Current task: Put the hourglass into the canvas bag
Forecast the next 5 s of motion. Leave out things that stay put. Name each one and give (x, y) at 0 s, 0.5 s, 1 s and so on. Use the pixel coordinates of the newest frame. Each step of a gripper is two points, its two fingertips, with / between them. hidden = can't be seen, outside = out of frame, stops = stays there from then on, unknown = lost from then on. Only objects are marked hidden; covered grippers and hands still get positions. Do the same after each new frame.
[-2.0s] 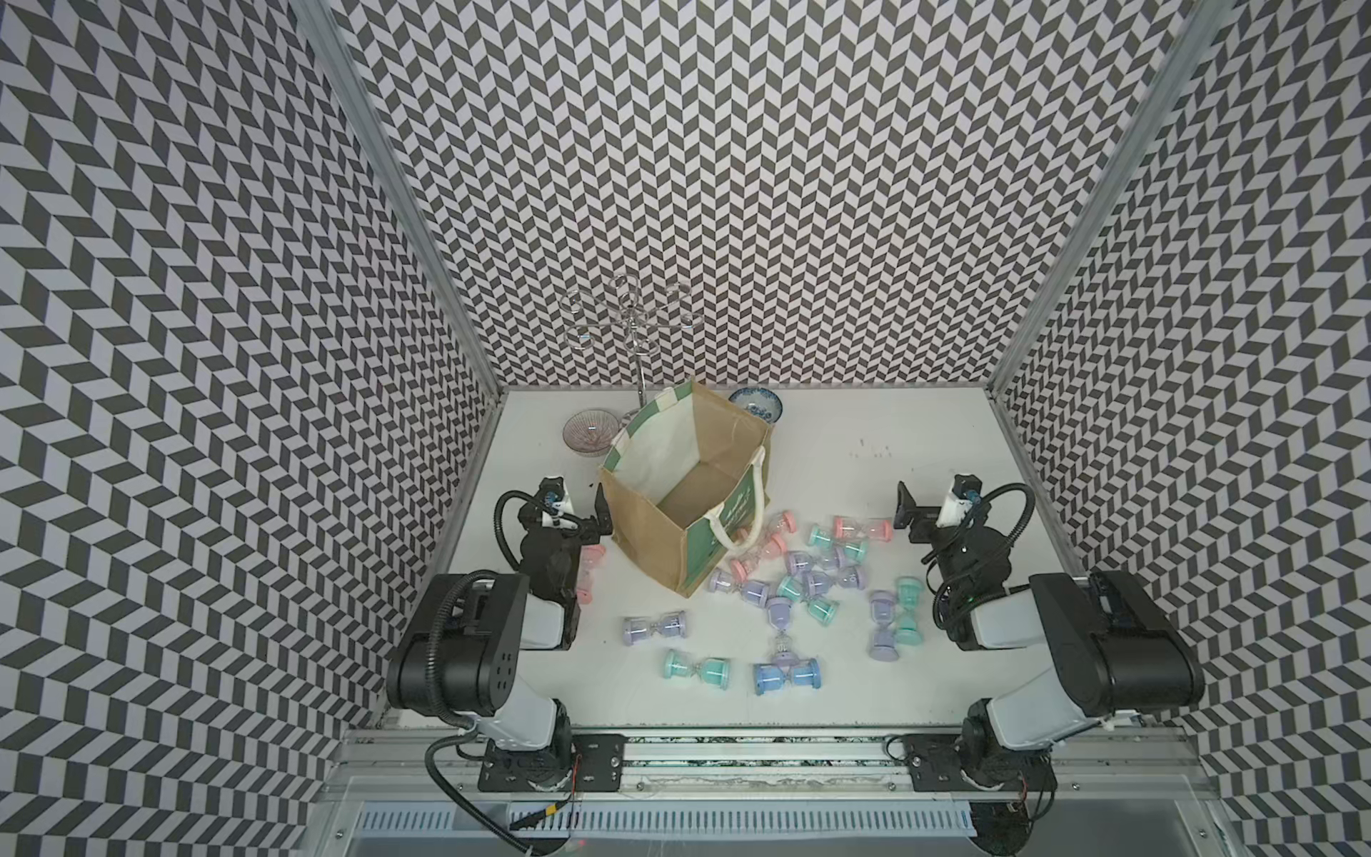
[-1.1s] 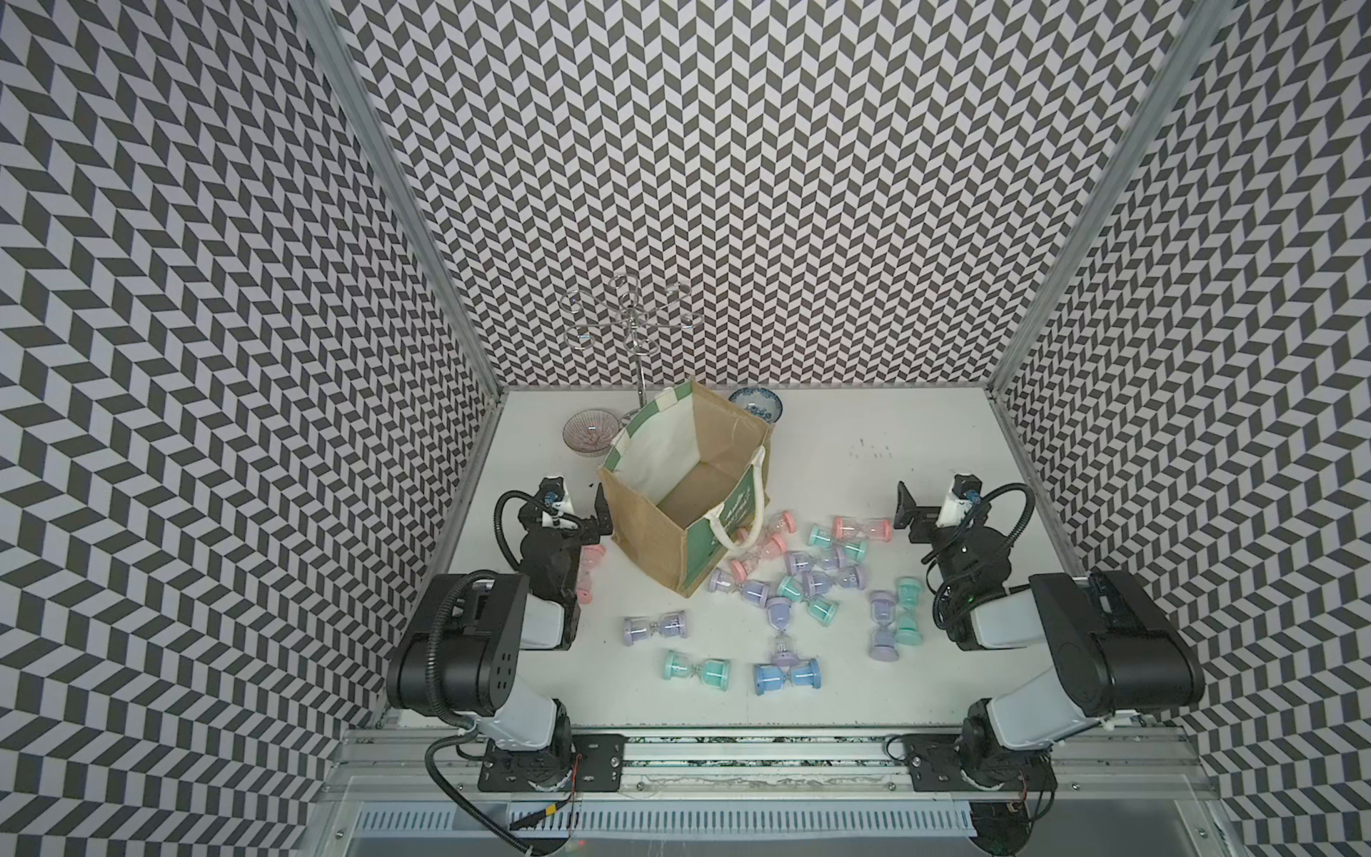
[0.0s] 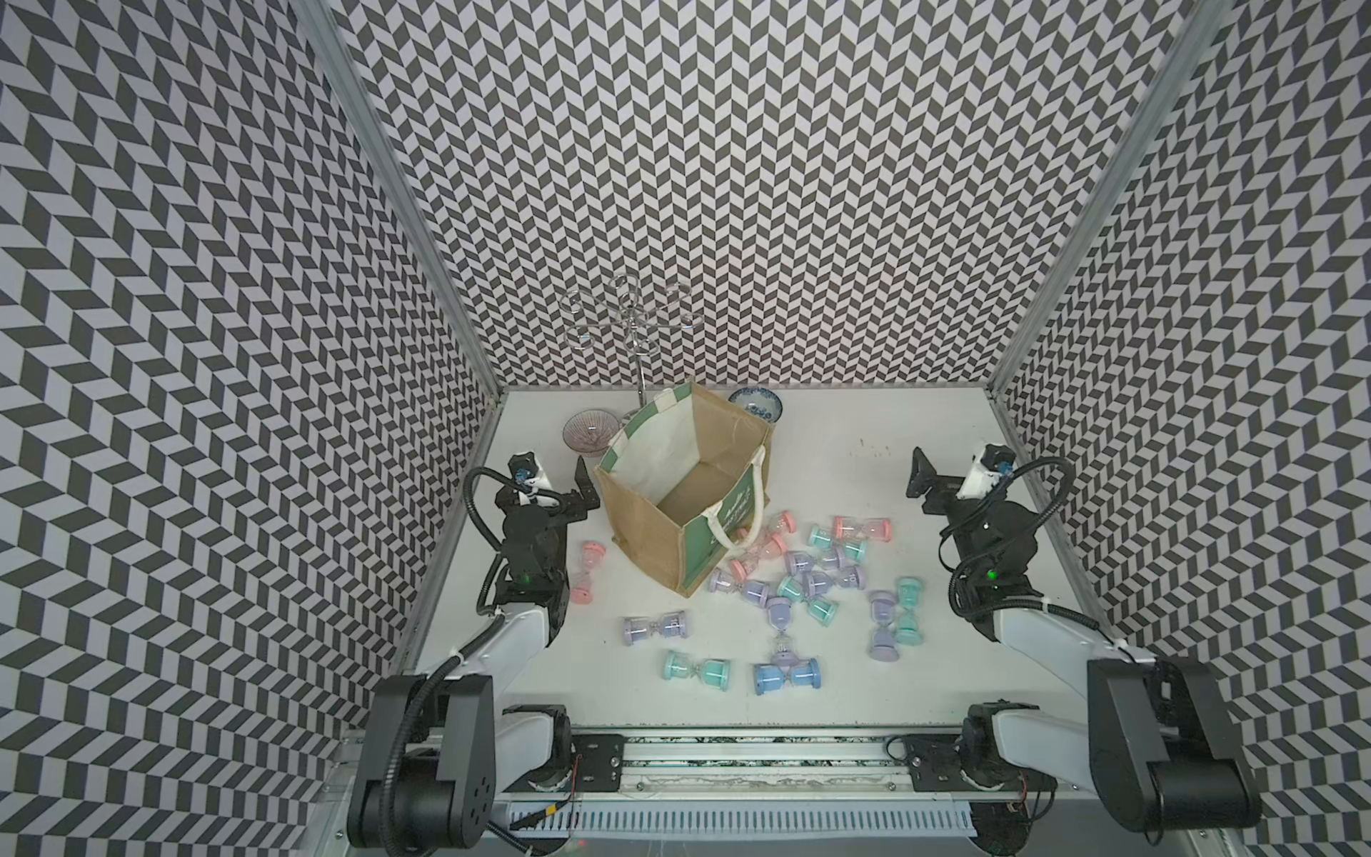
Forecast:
pink hourglass: (587, 572) (587, 572) (587, 572) hidden hidden hidden hidden hidden hidden (570, 544) (572, 492)
robot's left gripper: (525, 470)/(580, 459) (529, 485)/(568, 454) (548, 525)/(586, 491) (565, 571)/(606, 536) (562, 599)/(605, 565) (575, 604)/(613, 580) (582, 599)/(616, 581) (587, 595)/(608, 583) (587, 589)/(604, 579) (580, 573)/(597, 561) (561, 518)/(581, 507)
robot's right gripper: (918, 448)/(975, 454) (913, 449)/(956, 468) (831, 484)/(873, 492) (784, 536)/(824, 526) (763, 567)/(800, 542) (760, 566)/(798, 541) (759, 569)/(797, 544) (759, 568)/(797, 543) (760, 569)/(798, 544) (759, 569)/(796, 543) (755, 552)/(788, 523)

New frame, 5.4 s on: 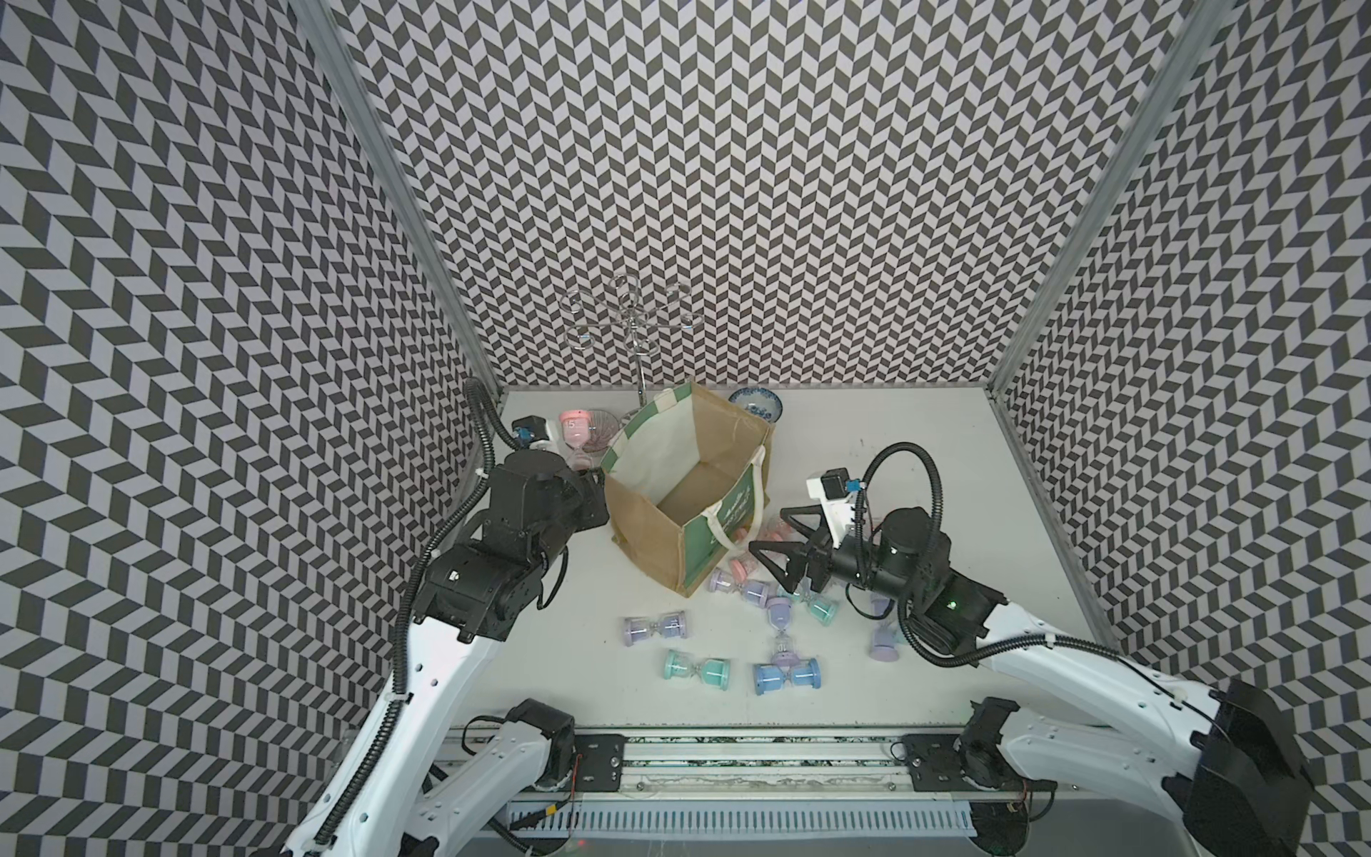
pink hourglass: (574, 454) (643, 439) hidden hidden hidden (683, 497) (683, 497) (683, 497) hidden (683, 497) (683, 497)
robot's left gripper: (577, 480)/(599, 474) (640, 460)/(661, 461) (667, 459)/(687, 463) (680, 474)/(698, 479) (679, 489)/(696, 493) (675, 489)/(699, 495) (662, 463)/(694, 468) (659, 436)/(696, 442) (744, 510)/(779, 530) (757, 581)/(793, 594) (761, 611)/(794, 619)
robot's right gripper: (750, 546)/(779, 515) (747, 538)/(773, 503) (749, 523)/(779, 492) (744, 523)/(777, 494) (742, 523)/(777, 495) (744, 522)/(780, 495) (752, 522)/(787, 495) (776, 524)/(817, 503) (796, 553)/(839, 538) (811, 583)/(856, 576) (818, 592)/(864, 588)

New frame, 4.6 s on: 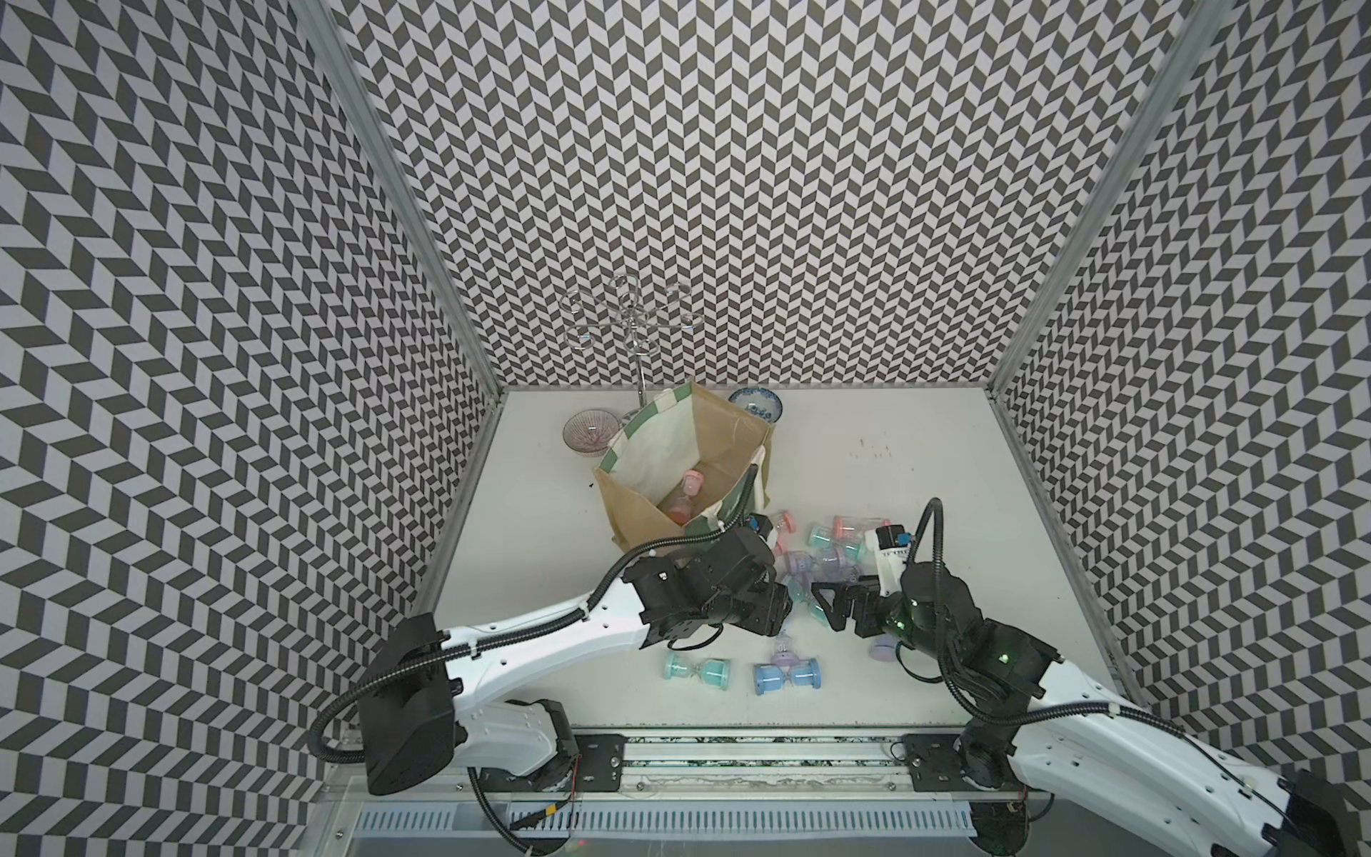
purple hourglass: (780, 632) (780, 632) (780, 632) (781, 631) (782, 630) (784, 615) (784, 589) (763, 536) (725, 481) (694, 441) (696, 460)
robot's left gripper: (756, 595)/(790, 606) (760, 617)/(793, 625) (768, 613)/(799, 621) (777, 609)/(801, 614) (777, 607)/(799, 612) (780, 586)/(802, 592) (785, 554)/(808, 561) (757, 485)/(782, 492) (699, 416)/(725, 418) (681, 416)/(703, 419) (684, 437)/(705, 441)
robot's right gripper: (813, 586)/(859, 580) (820, 590)/(865, 587) (823, 591)/(868, 589) (823, 590)/(869, 588) (824, 589)/(870, 588) (825, 582)/(870, 580) (822, 569)/(865, 563) (802, 561)/(837, 544) (775, 546)/(806, 520) (765, 535)/(796, 508) (765, 532)/(799, 506)

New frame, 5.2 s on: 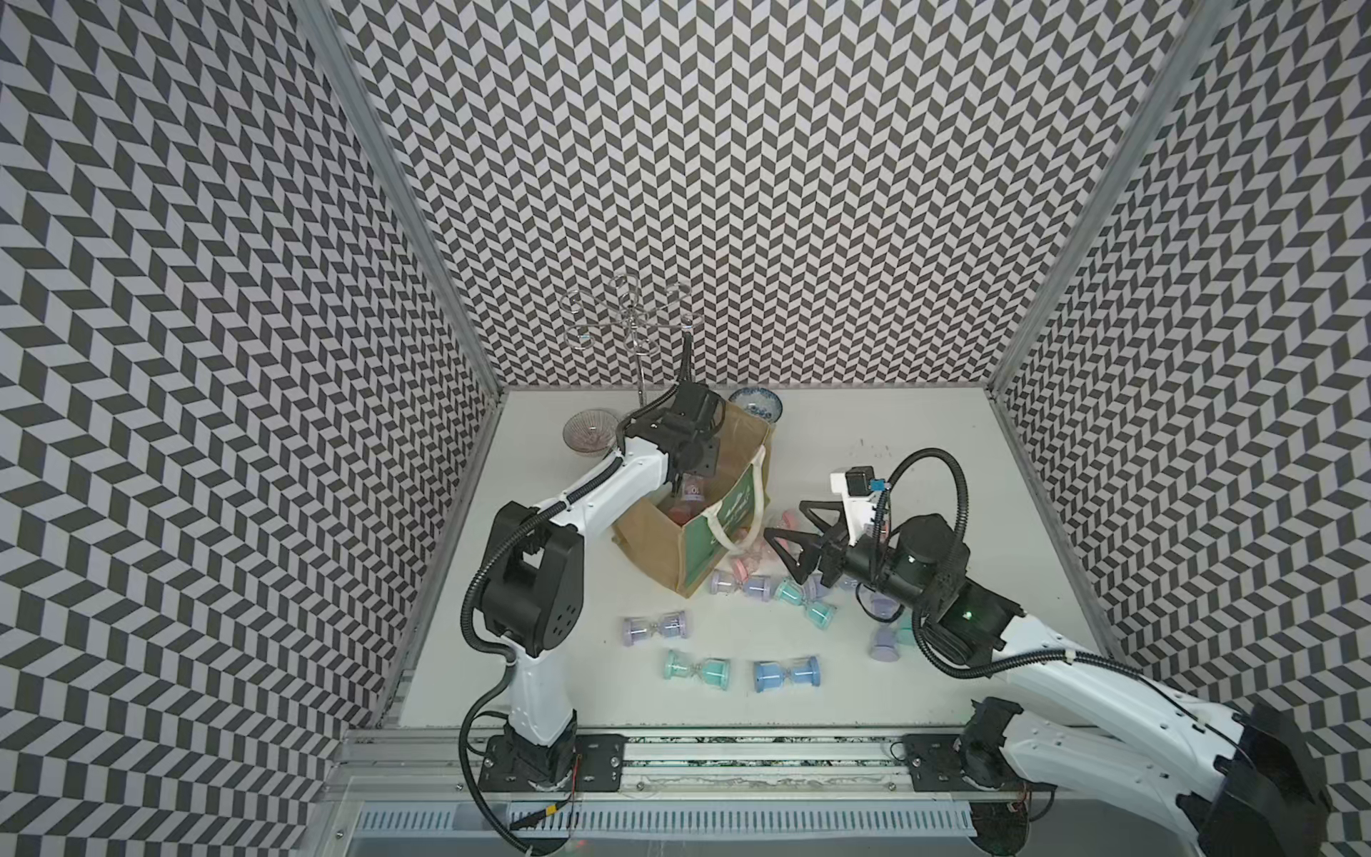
purple hourglass: (696, 467) (698, 482) (701, 489) (703, 496) stops
robot's left gripper: (685, 451)/(705, 455) (681, 468)/(703, 472) (682, 453)/(710, 456) (679, 418)/(712, 420) (646, 431)/(683, 429) (634, 507)/(669, 500) (627, 569)/(661, 552) (624, 620)/(657, 595) (626, 652)/(658, 622) (632, 651)/(660, 621) (635, 643)/(662, 612)
robot's right gripper: (766, 531)/(800, 505) (766, 529)/(801, 505) (766, 531)/(801, 507) (764, 536)/(797, 510) (755, 552)/(783, 520) (740, 579)/(767, 542) (735, 600)/(762, 559) stops

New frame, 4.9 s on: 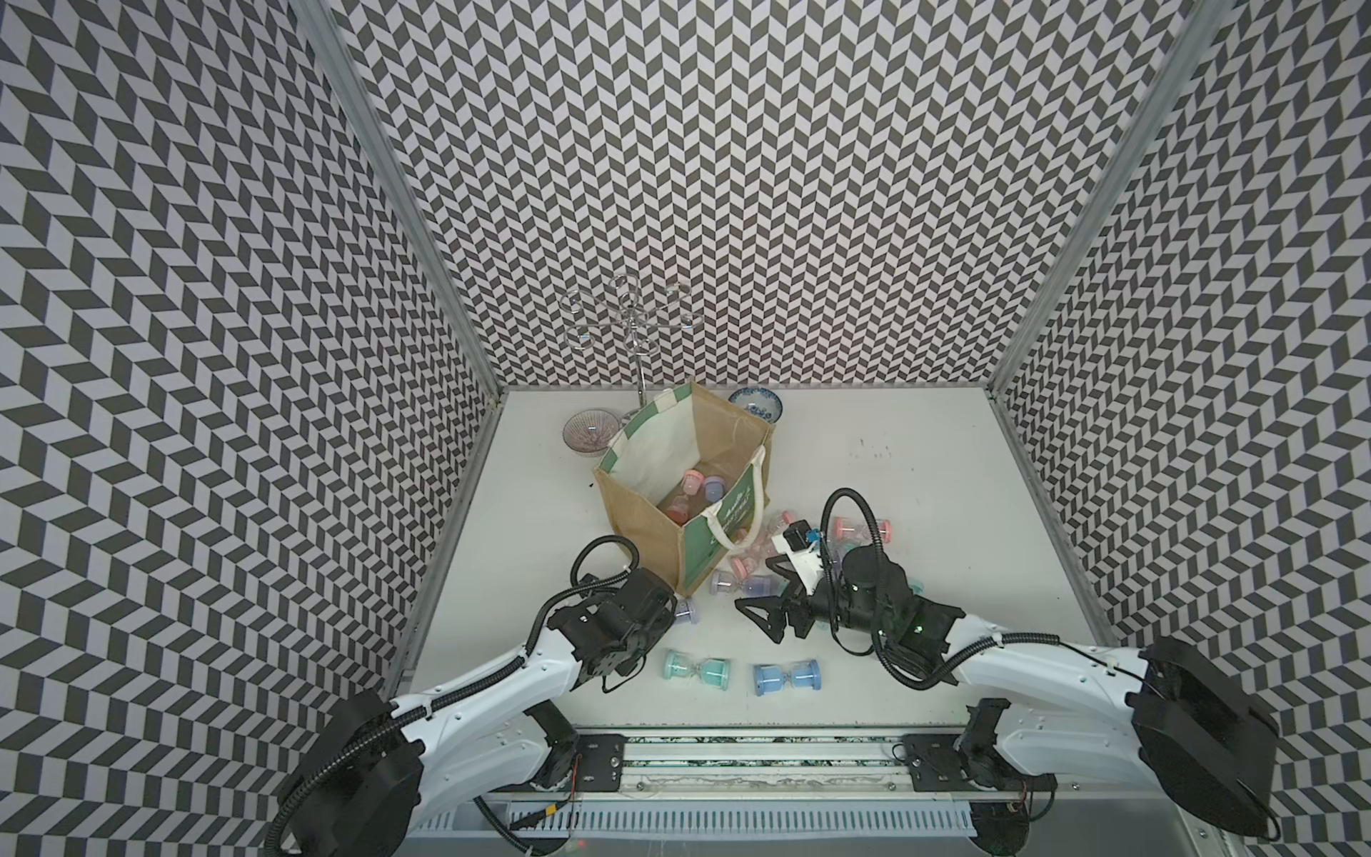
purple hourglass: (664, 617) (668, 617) (672, 615) (676, 613) (675, 611) (668, 608) (653, 590) (637, 548) (640, 506) (653, 472) (666, 437)
robot's left gripper: (636, 645)/(662, 614) (639, 637)/(662, 606) (646, 633)/(668, 602) (651, 641)/(673, 608) (655, 635)/(671, 610) (645, 632)/(660, 609) (629, 618)/(647, 596) (605, 564)/(624, 544) (600, 499)/(625, 486) (625, 434)/(651, 423) (644, 440)/(666, 430)
robot's right gripper: (736, 604)/(765, 565) (737, 604)/(766, 565) (737, 604)/(766, 566) (737, 604)/(767, 565) (737, 602)/(768, 564) (739, 600)/(771, 564) (741, 585)/(774, 550) (743, 570)/(776, 535) (745, 557)/(778, 522) (746, 523)/(786, 497) (745, 516)/(787, 494)

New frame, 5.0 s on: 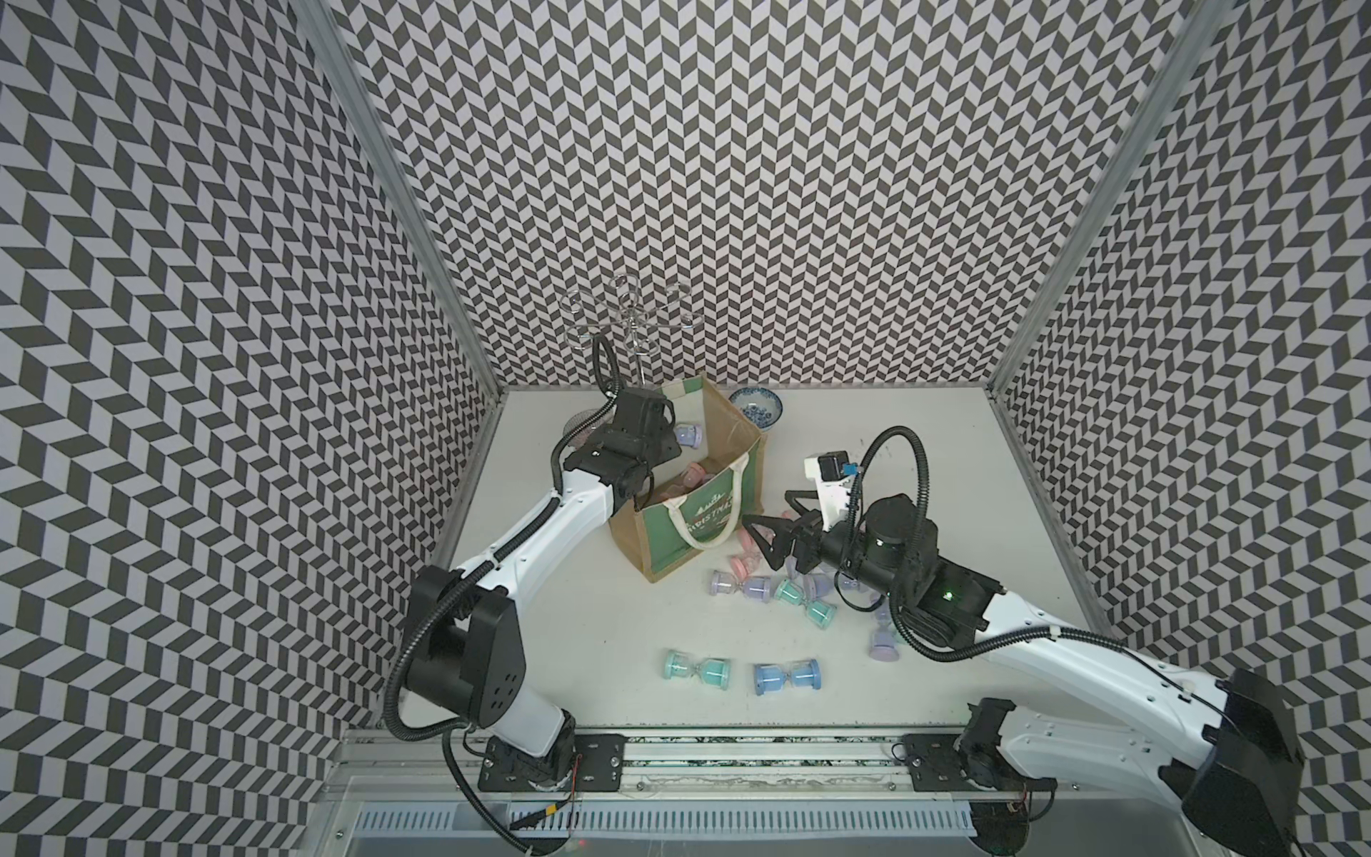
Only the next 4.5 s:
purple hourglass: (666, 437) (677, 450) (688, 462) stops
robot's left gripper: (644, 440)/(666, 430) (658, 447)/(679, 438) (657, 448)/(686, 435) (653, 427)/(687, 411) (647, 414)/(687, 399) (647, 485)/(689, 471) (656, 572)/(698, 559) (656, 659)/(696, 640) (654, 692)/(693, 667) (660, 691)/(696, 665)
robot's right gripper: (745, 516)/(787, 494) (747, 514)/(788, 497) (750, 515)/(790, 499) (747, 526)/(786, 506) (748, 547)/(783, 523) (743, 576)/(778, 548) (739, 608)/(771, 574) (742, 633)/(772, 592) stops

